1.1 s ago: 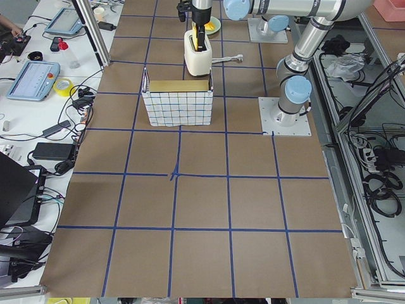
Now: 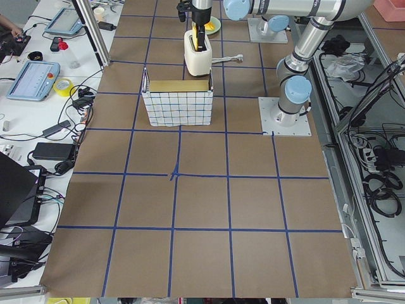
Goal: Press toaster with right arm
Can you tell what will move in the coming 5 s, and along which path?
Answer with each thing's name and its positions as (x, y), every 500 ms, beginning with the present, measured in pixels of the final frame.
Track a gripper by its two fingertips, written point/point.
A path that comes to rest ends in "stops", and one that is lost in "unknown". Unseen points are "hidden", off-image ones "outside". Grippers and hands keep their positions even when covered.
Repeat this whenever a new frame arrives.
left gripper: (195, 26)/(195, 25) (195, 26)/(195, 25) (195, 26)/(195, 25) (194, 26)/(194, 25) (193, 26)/(193, 25) (192, 26)/(192, 25) (191, 27)/(191, 26) (190, 32)/(190, 31) (190, 38)/(190, 37) (191, 33)/(191, 32) (191, 27)/(191, 26)

